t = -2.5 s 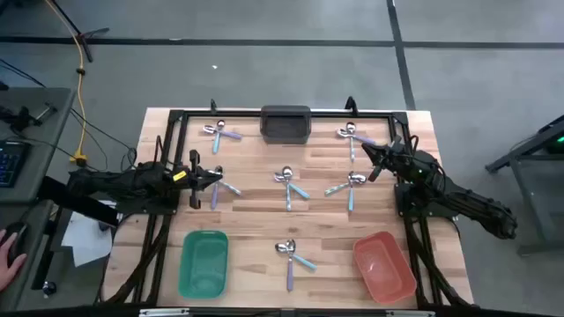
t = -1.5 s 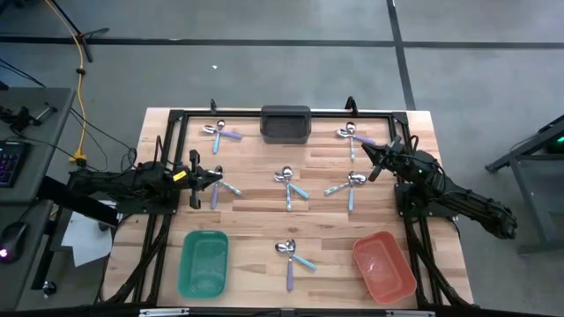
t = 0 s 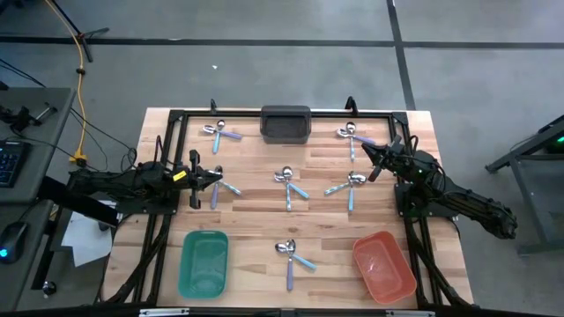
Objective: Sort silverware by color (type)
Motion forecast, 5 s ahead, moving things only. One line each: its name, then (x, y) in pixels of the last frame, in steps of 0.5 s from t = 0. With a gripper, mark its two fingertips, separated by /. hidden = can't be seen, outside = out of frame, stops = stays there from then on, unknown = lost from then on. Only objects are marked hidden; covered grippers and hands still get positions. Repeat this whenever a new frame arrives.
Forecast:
robot's right gripper: (362, 145)/(362, 145) (362, 144)/(362, 144) (370, 136)/(370, 136) (357, 133)/(357, 133) (348, 135)/(350, 134) (347, 135)/(352, 131) (350, 136)/(354, 131) (341, 131)/(345, 127) (331, 136)/(339, 130) (330, 135)/(336, 131) (329, 130)/(337, 127)

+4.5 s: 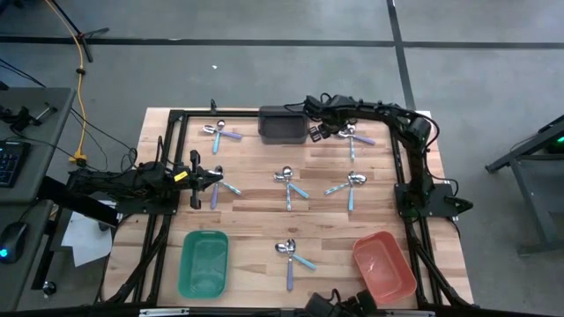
purple-handled spoon: (355, 137) (355, 137) (355, 137) (353, 138) (350, 139) (343, 137) (327, 155) (327, 192) (353, 223) (366, 240) (379, 257)
robot's right gripper: (330, 135)/(336, 131) (329, 130)/(337, 127) (333, 135)/(340, 133) (339, 132)/(339, 132) (335, 131)/(335, 131) (328, 132)/(328, 132) (319, 156)/(319, 156) (336, 198)/(336, 198) (379, 247)/(379, 247) (378, 259)/(378, 259) (375, 266)/(375, 266)

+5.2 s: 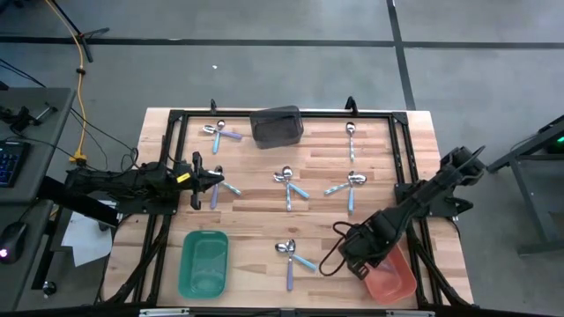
black plastic container: (276, 127) (276, 127) (276, 127) (276, 127) (276, 127) (276, 127) (276, 127) (280, 126) (288, 127) stops
robot's right gripper: (374, 262)/(374, 262) (378, 254)/(378, 254) (367, 248)/(369, 246) (350, 241)/(350, 240) (309, 154)/(309, 154) (292, 117)/(292, 117) (289, 116)/(289, 116) (300, 110)/(300, 110) (303, 103)/(303, 103) (291, 148)/(291, 148) (287, 141)/(287, 141)

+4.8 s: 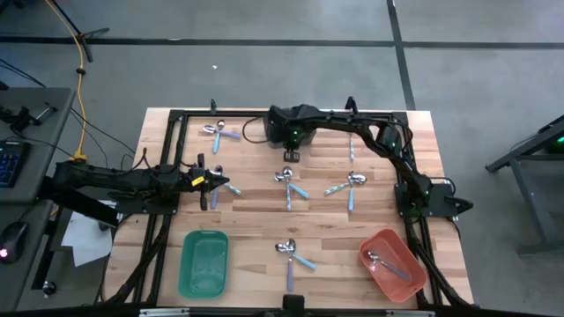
robot's left gripper: (229, 180)/(229, 180) (229, 181)/(229, 181) (229, 182)/(229, 182) (230, 182)/(230, 182) (232, 182)/(232, 182) (235, 188)/(235, 189) (241, 189)/(241, 190) stops
robot's right gripper: (288, 145)/(288, 145) (282, 137)/(282, 137) (267, 153)/(267, 153) (271, 159)/(271, 159) (274, 169)/(274, 169) (275, 184)/(275, 184) (291, 190)/(293, 186) (297, 190)/(299, 186) (298, 189)/(300, 184) (299, 187)/(299, 186) (296, 189)/(297, 188)

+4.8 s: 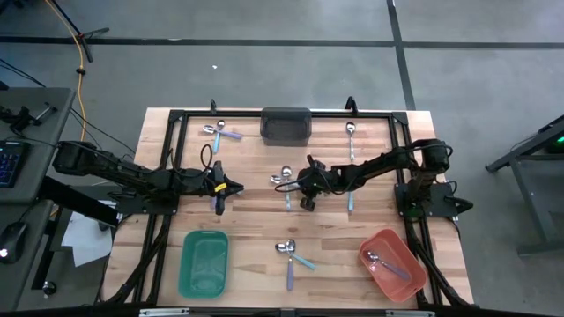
blue-handled spoon: (289, 185) (285, 185) (274, 176) (279, 126) (287, 118) stops
robot's right gripper: (298, 189)/(298, 188) (292, 188)/(293, 187) (284, 173)/(284, 172) (290, 128)/(290, 127) (295, 120)/(295, 119) (295, 124)/(295, 123) stops

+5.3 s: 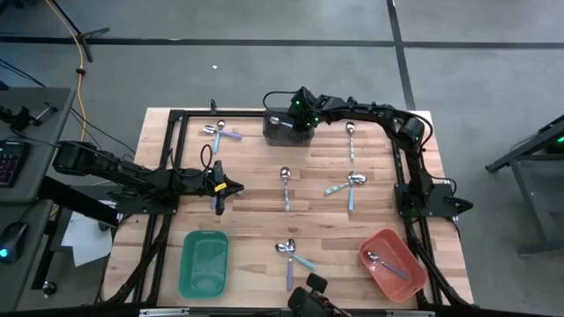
robot's left gripper: (244, 187)/(244, 189) (244, 189)/(244, 191) (247, 190)/(247, 190) (234, 183)/(234, 184) (237, 184)/(236, 190) (234, 189)/(233, 193) (231, 186)/(231, 187) (234, 227)/(233, 228) (220, 270)/(219, 271) stops
robot's right gripper: (293, 129)/(294, 127) (288, 126)/(289, 125) (298, 137)/(298, 137) (314, 135)/(314, 135) (313, 138)/(313, 138) (313, 138)/(313, 138) (313, 138)/(313, 138) (313, 138)/(313, 138) (313, 140)/(313, 140) (310, 147)/(310, 147) (310, 148)/(310, 148)

